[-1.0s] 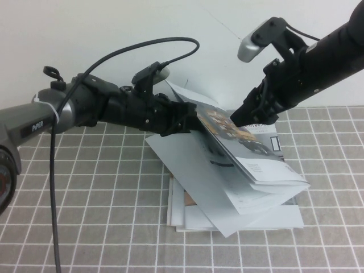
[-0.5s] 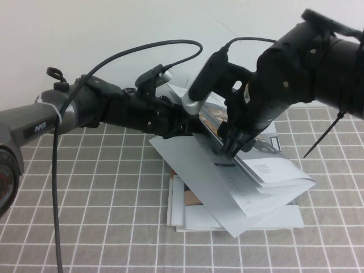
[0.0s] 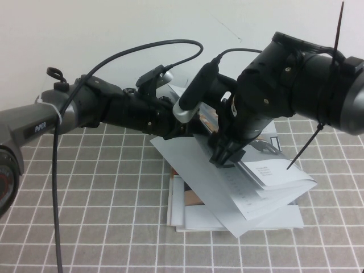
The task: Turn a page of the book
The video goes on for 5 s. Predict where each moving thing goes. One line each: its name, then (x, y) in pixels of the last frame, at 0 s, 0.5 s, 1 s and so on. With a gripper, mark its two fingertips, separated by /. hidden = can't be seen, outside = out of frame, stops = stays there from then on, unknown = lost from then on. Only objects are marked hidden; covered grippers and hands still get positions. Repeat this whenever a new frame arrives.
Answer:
printed paperback book: (233, 168) (233, 169) (235, 170) (235, 170) (232, 161) (233, 154) (236, 147) (240, 156) (245, 170) (245, 175) (245, 175)
robot's left gripper: (201, 130)/(208, 127) (202, 131)/(209, 128) (202, 132)/(209, 129) (202, 137)/(206, 136) (156, 106)/(156, 106) (143, 97)/(144, 97) (143, 98)/(143, 98) (142, 107)/(142, 107) (181, 148)/(182, 148) (168, 91)/(168, 91) (102, 171)/(103, 171)
robot's right gripper: (220, 149)/(236, 125) (219, 160)/(233, 136) (242, 136)/(244, 133) (252, 139)/(252, 138) (240, 111)/(241, 110) (246, 90)/(246, 90) (260, 84)/(261, 84) (299, 108)/(300, 108) (280, 153)/(280, 153) (342, 79)/(342, 79) outside

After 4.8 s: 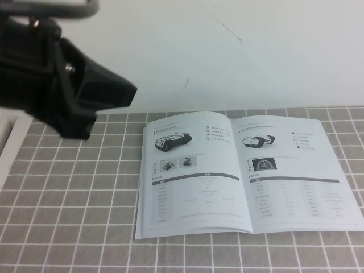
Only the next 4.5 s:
robot's left gripper: (126, 94)/(126, 94) (68, 252)/(68, 252) (6, 179)/(6, 179) (42, 253)/(42, 253) (15, 261)/(15, 261) outside outside stops

